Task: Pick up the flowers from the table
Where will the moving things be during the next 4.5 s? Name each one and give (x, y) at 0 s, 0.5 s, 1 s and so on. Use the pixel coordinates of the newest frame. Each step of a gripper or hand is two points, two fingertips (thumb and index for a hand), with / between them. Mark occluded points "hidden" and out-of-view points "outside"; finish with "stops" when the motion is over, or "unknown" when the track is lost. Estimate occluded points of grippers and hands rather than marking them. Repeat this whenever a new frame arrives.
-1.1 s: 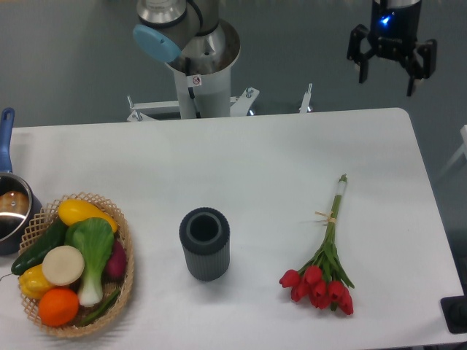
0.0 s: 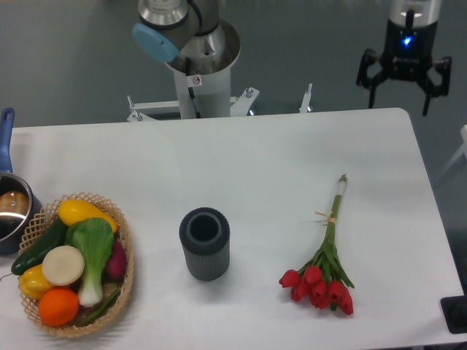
bunch of red tulips: (325, 261) (325, 261) (325, 261) (325, 261) (325, 261) (325, 261) (325, 261) (323, 261) (333, 260) (364, 257)
yellow banana: hidden hidden (244, 322) (221, 320) (185, 327) (172, 339) (174, 341) (174, 341) (168, 347) (157, 348)
human hand: outside outside (225, 349)/(253, 345) (204, 347)/(233, 338) (179, 349)/(205, 342) outside outside outside outside outside
gripper: (423, 112)/(373, 105) (399, 155)/(353, 147) (364, 202)/(325, 188) (356, 225)/(318, 210) (352, 234)/(316, 218) (352, 242)/(316, 226) (341, 244)/(318, 234) (334, 242)/(325, 239) (338, 240)/(332, 238) (374, 236)/(366, 234)

